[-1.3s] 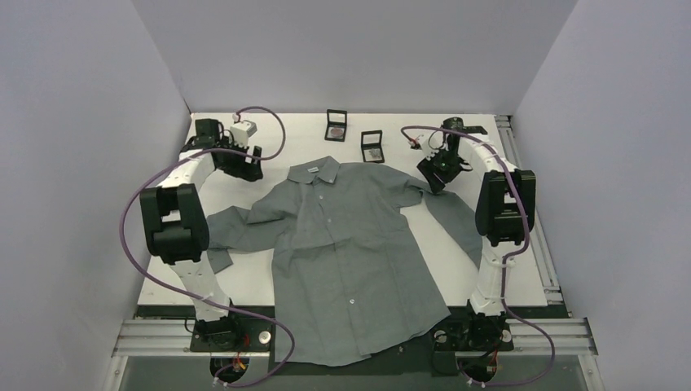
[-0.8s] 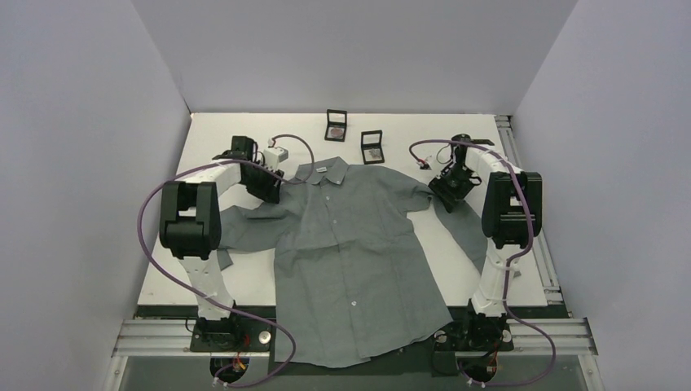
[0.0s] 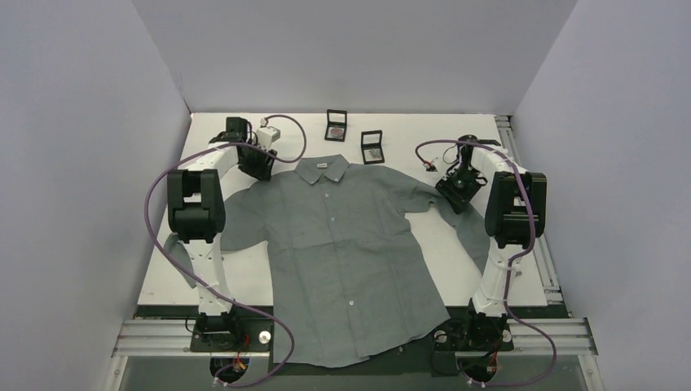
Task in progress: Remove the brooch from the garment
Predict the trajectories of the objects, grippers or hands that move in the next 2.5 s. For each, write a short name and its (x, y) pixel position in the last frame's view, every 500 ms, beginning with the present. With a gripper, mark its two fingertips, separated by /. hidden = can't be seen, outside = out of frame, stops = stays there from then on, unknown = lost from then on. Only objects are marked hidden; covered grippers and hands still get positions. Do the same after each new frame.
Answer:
robot's left gripper: (259, 173)/(269, 179) (252, 185)/(266, 193) (244, 185)/(259, 192) (238, 177)/(262, 186) (208, 147)/(238, 155) (201, 203)/(232, 205)
robot's right gripper: (457, 213)/(465, 204) (477, 214)/(485, 205) (489, 201)/(495, 193) (486, 180)/(502, 160) (470, 150)/(496, 133) (468, 196)/(493, 190)

